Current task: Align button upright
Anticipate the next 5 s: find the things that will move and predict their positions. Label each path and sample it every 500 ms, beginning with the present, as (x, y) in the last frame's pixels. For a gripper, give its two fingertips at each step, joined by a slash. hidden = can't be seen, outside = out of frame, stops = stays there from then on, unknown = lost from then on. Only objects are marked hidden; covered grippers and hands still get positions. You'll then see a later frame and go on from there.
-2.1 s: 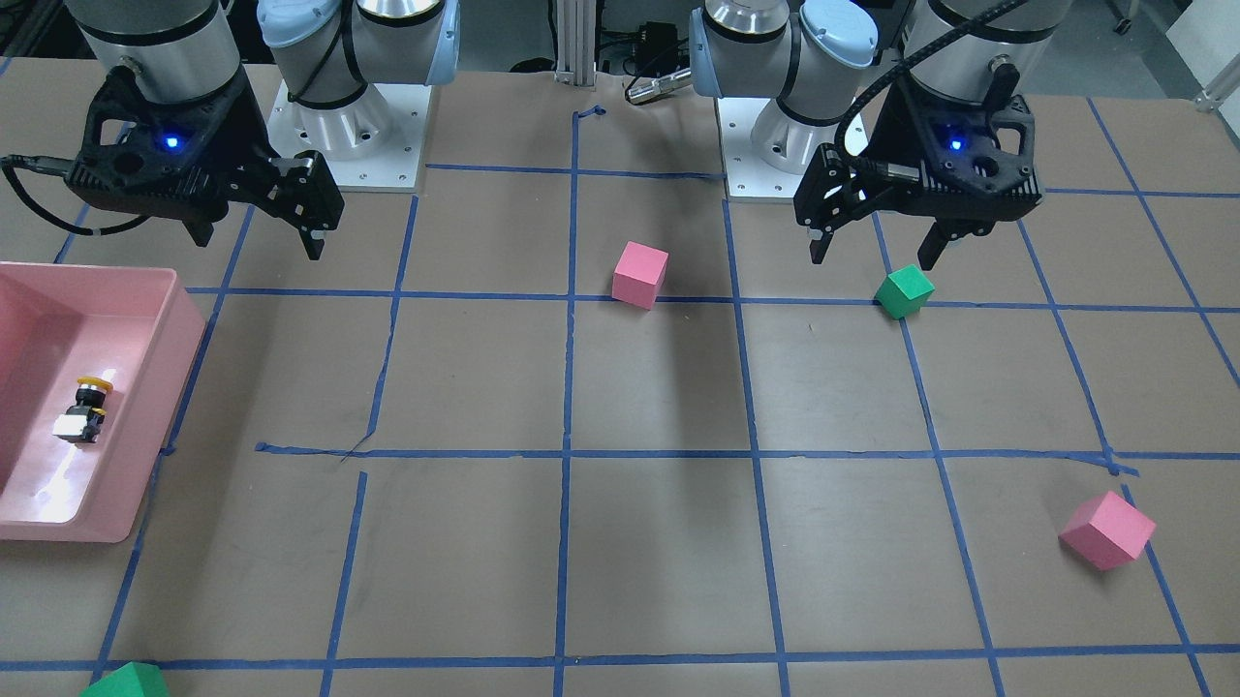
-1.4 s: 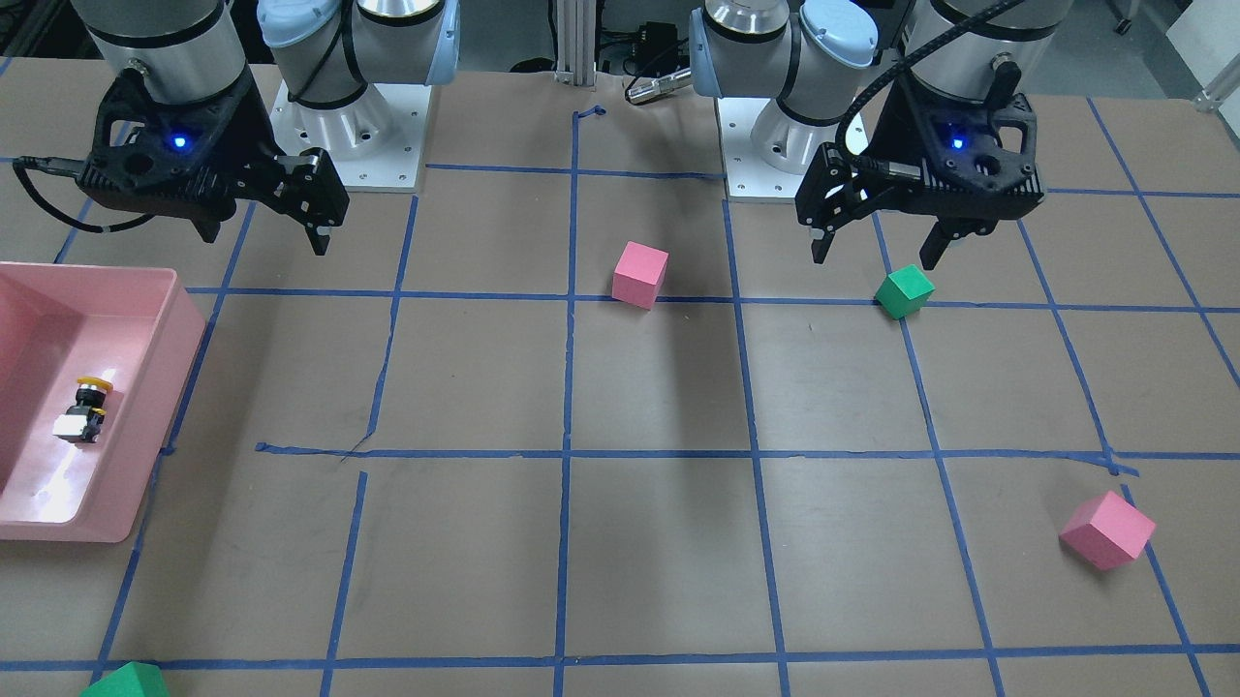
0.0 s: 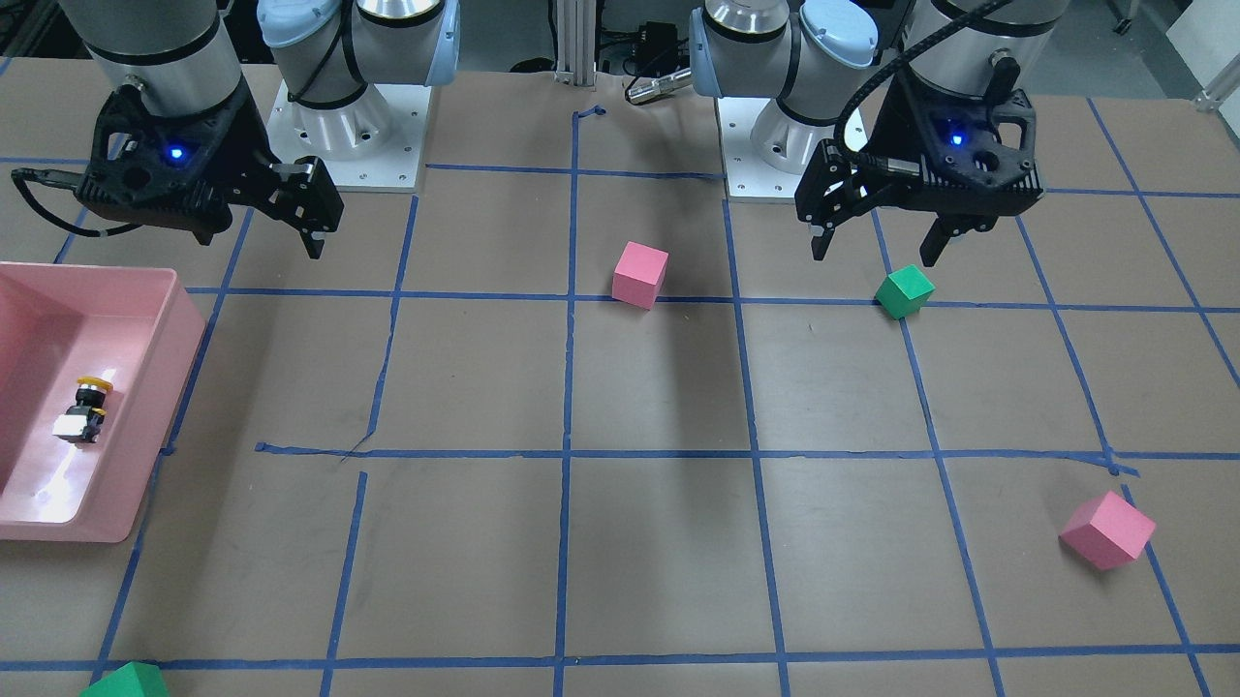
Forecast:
yellow-capped push button: (83, 410) (83, 410) (83, 410) (83, 410) (83, 410) (83, 410) (83, 410) (63, 413) (48, 414) hidden hidden
robot's right gripper: (311, 251)/(212, 238) (214, 269)/(114, 251) (71, 304)/outside (51, 351)/outside (70, 376)/outside (94, 399)/(18, 388) (109, 409)/(36, 399) (114, 410)/(53, 401) (60, 395)/(33, 390) (3, 370)/outside (47, 369)/(13, 363)

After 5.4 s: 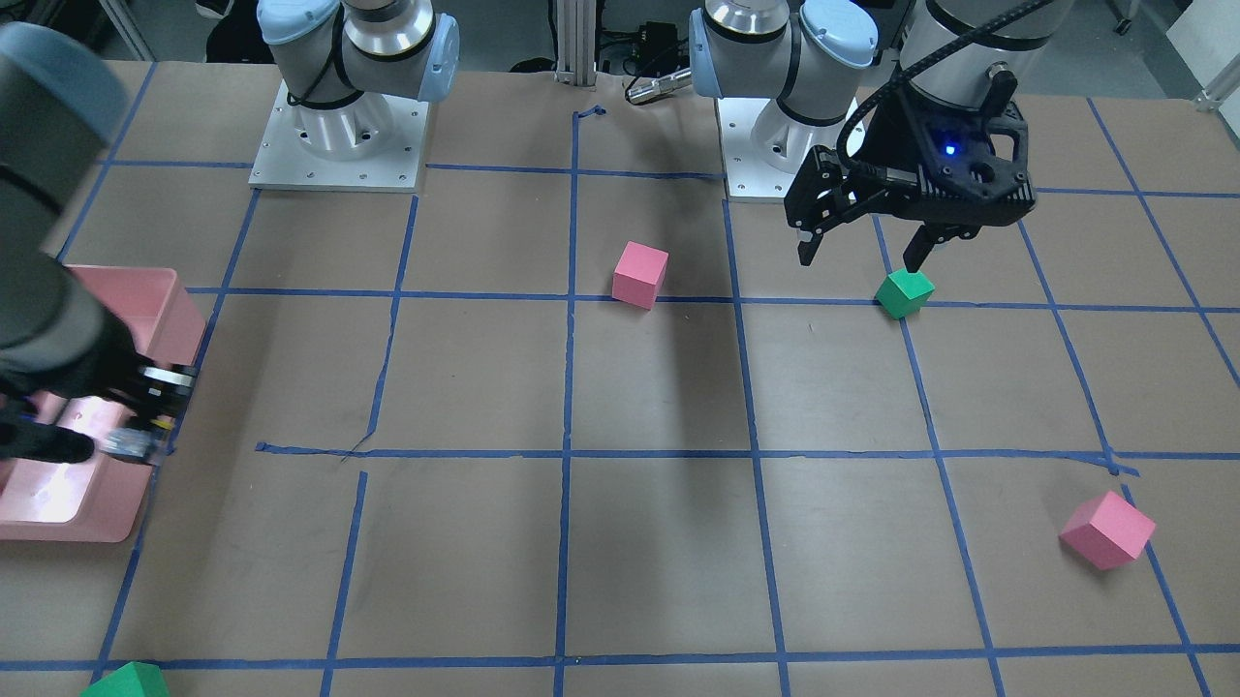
yellow-capped push button: (138, 434) hidden hidden hidden (599, 532) stops
robot's left gripper: (903, 266)/(807, 260) (902, 267)/(807, 261) (902, 267)/(806, 261) (900, 266)/(804, 259) (880, 265)/(784, 254) (817, 301)/(727, 287) (734, 351)/(647, 342) (664, 393)/(585, 385) (648, 437)/(573, 428) (634, 490)/(561, 481) (631, 514)/(558, 505)
robot's right gripper: (217, 422)/(185, 417) (440, 504)/(411, 502) (582, 526)/(556, 525) (608, 517)/(582, 516) (616, 488)/(541, 488) (486, 436)/(398, 421) (433, 387)/(342, 370) (432, 377)/(342, 360) (410, 383)/(316, 372) (381, 392)/(286, 381) (380, 393)/(284, 381)

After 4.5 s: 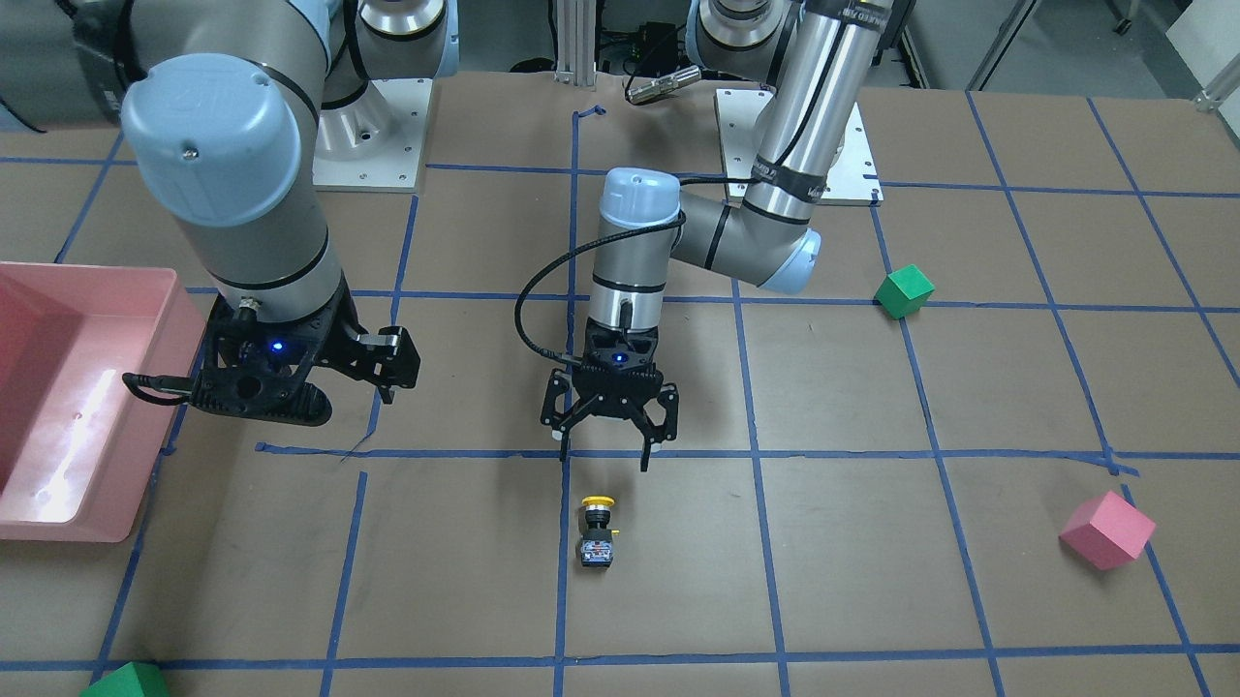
yellow-capped push button: (599, 532) (599, 532) (599, 532) (600, 531) (599, 517) (595, 486) (591, 456) (583, 431) (571, 423) (561, 434) (559, 441)
robot's left gripper: (634, 492)/(560, 483) (631, 515)/(558, 506) (634, 521)/(564, 513) (626, 525)/(576, 520) (615, 527)/(585, 523) (628, 532)/(595, 530) (626, 461)/(592, 464) (577, 405)/(553, 421) (572, 411)/(556, 434) (552, 416)/(538, 440) (570, 427)/(557, 451)
robot's right gripper: (381, 392)/(286, 381) (379, 393)/(284, 381) (381, 391)/(286, 379) (383, 368)/(286, 359) (382, 323)/(280, 328) (382, 301)/(280, 309) stops

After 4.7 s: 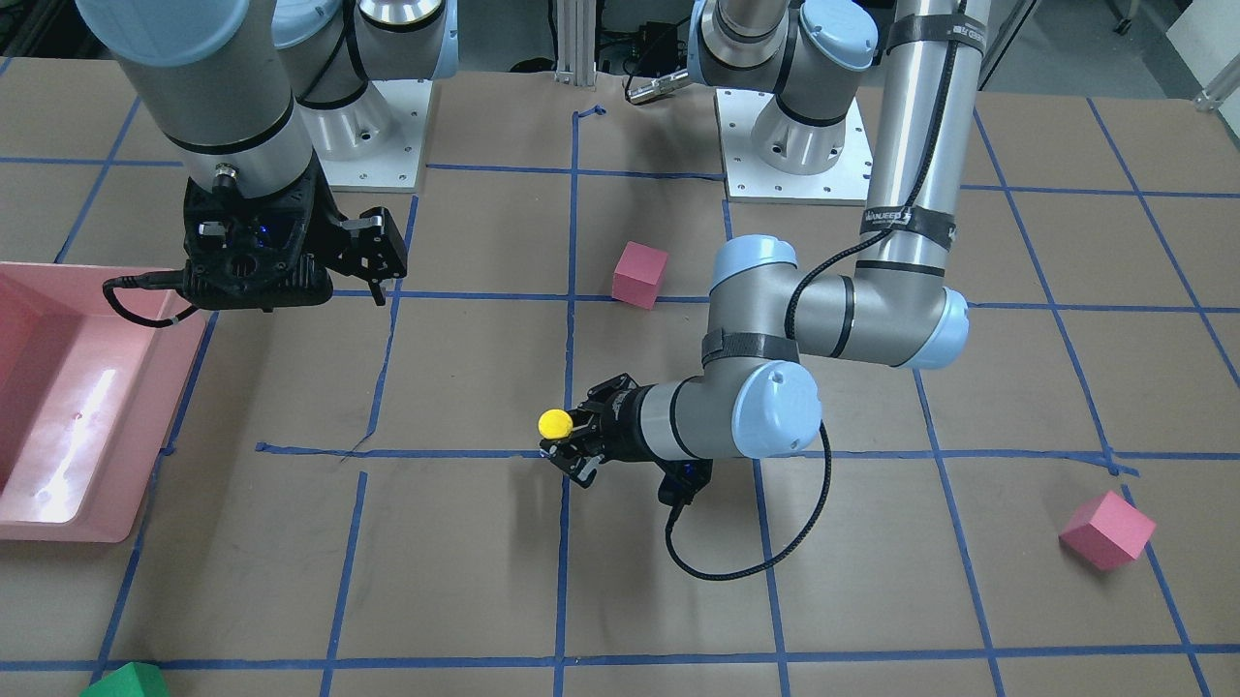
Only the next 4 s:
robot's left gripper: (561, 422)/(546, 446) (570, 428)/(556, 452) (572, 425)/(554, 457) (599, 418)/(561, 474) (637, 306)/(586, 353) (729, 266)/(646, 271) (865, 292)/(768, 269) (927, 278)/(825, 273) (892, 281)/(796, 276)
robot's right gripper: (377, 295)/(275, 301) (376, 296)/(274, 301) (376, 296)/(274, 301) (376, 294)/(274, 299) (373, 279)/(273, 271) (368, 235)/(267, 228) stops

